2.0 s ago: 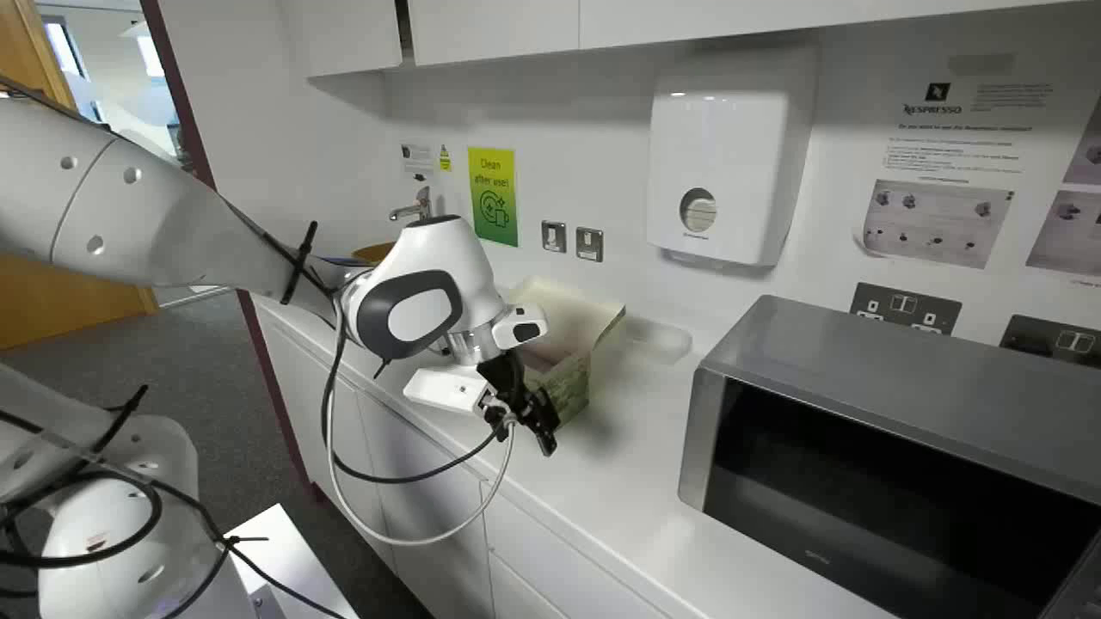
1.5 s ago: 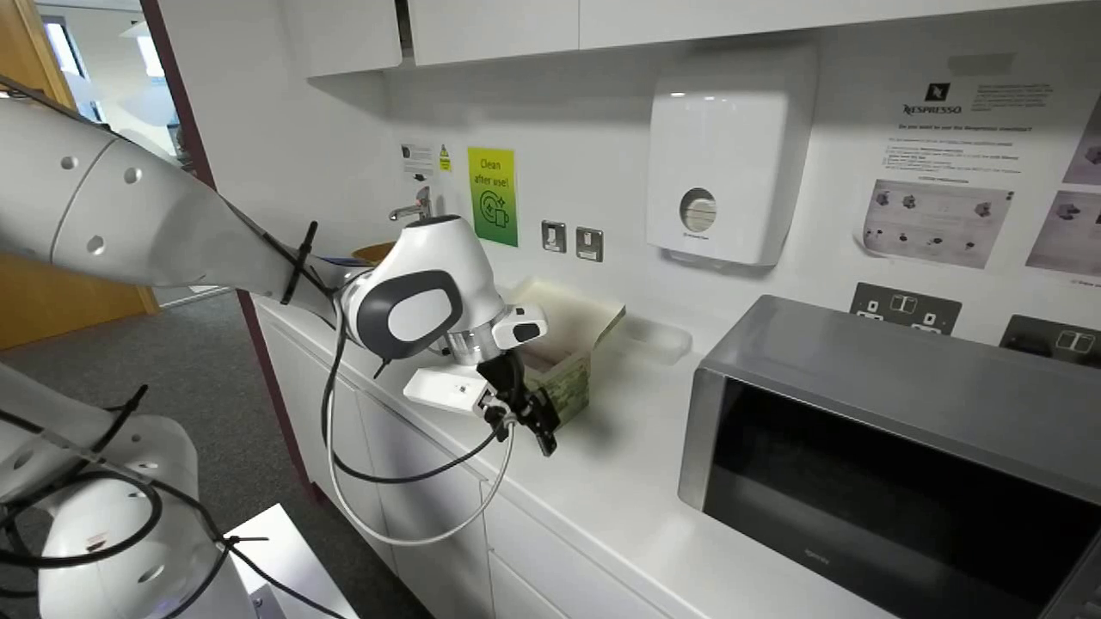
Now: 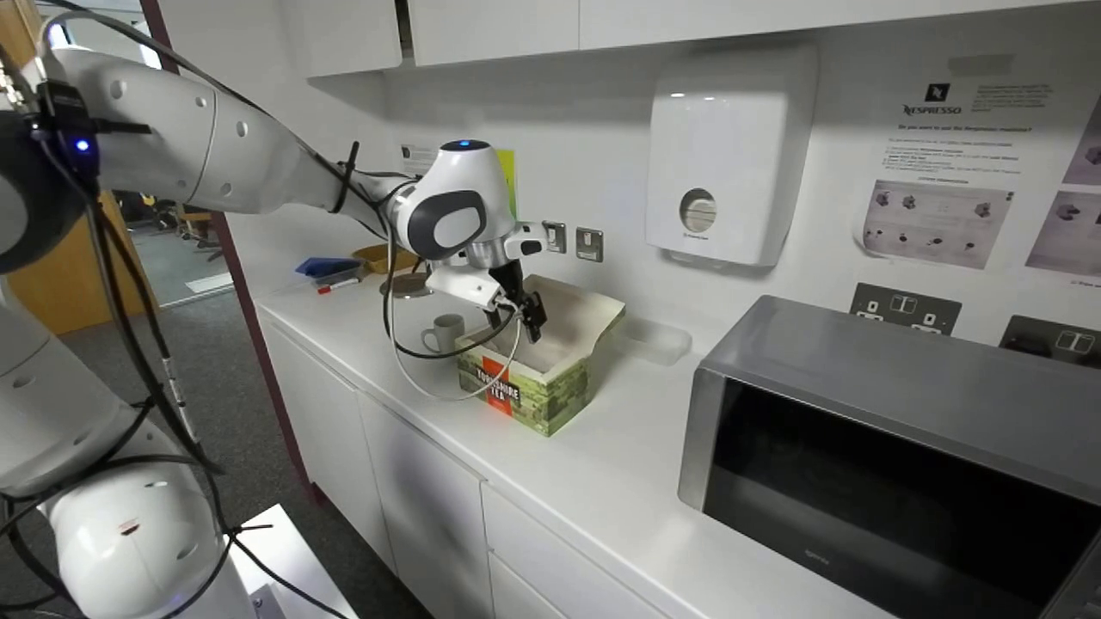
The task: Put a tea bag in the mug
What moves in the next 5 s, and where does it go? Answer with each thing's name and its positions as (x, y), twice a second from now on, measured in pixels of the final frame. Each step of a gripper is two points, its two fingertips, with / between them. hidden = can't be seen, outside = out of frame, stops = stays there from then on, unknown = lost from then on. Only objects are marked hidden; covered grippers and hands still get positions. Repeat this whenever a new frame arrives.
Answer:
gripper: (535, 341)/(499, 328) (536, 350)/(503, 337) (541, 366)/(509, 353) (540, 378)/(508, 364) (535, 378)/(516, 370) (525, 370)/(523, 370) (519, 352)/(518, 352) (519, 342)/(518, 341) (519, 342)/(518, 342) (528, 346)/(510, 342) (537, 355)/(503, 346)

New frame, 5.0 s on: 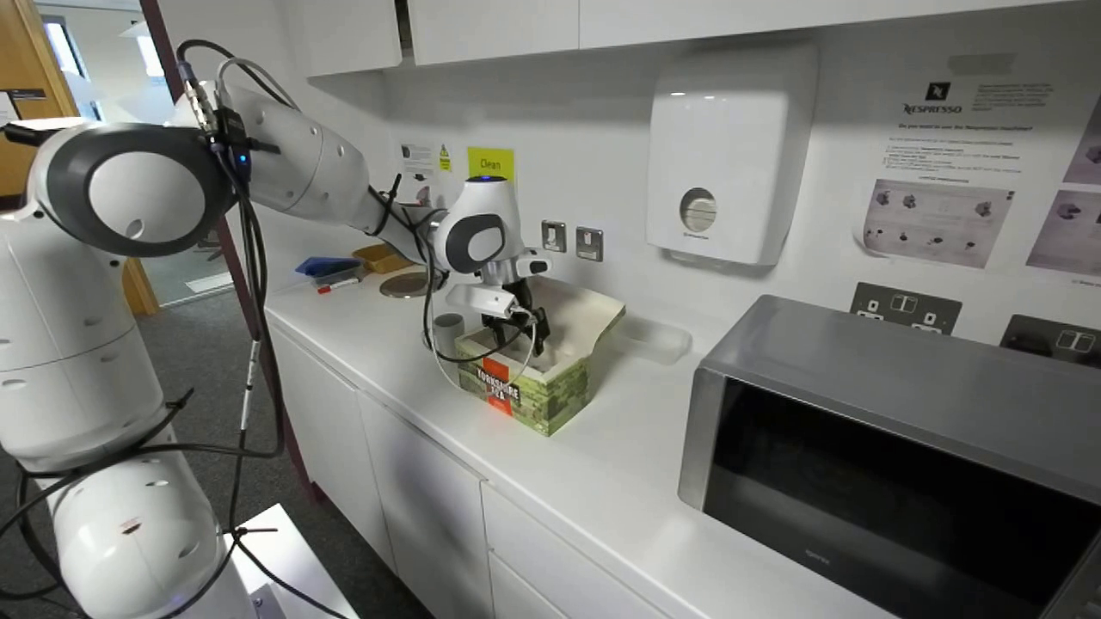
tea bag: hidden hidden hidden hidden hidden (520, 354) (510, 345) (492, 327) (478, 316) (468, 315) (459, 315)
gripper: (537, 355)/(503, 346) (538, 368)/(504, 358) (537, 375)/(509, 367) (528, 376)/(520, 373) (523, 365)/(523, 365) (523, 354)/(523, 354) (518, 337)/(518, 337) (502, 319)/(501, 319) (474, 301)/(474, 301) (458, 297)/(458, 297) (461, 305)/(461, 305)

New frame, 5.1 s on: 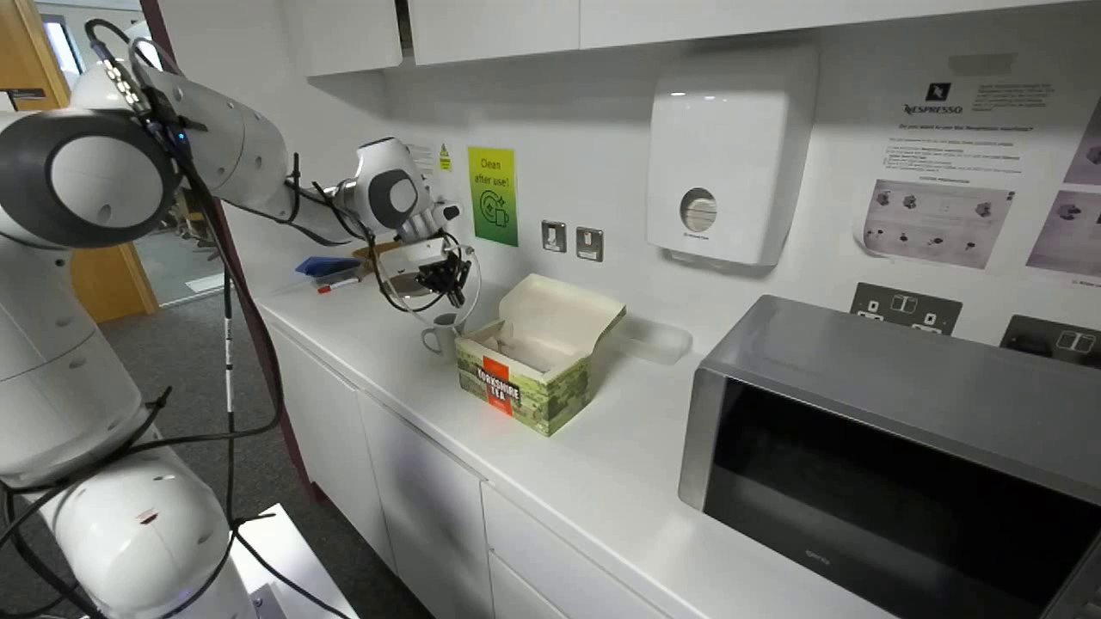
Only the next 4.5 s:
gripper: (461, 305)/(461, 305) (446, 302)/(446, 302) (445, 292)/(445, 292) (448, 289)/(447, 290) (452, 302)/(452, 302) (459, 316)/(459, 316) (465, 312)/(454, 314) (474, 295)/(445, 300) (471, 281)/(438, 286) (457, 302)/(421, 308)

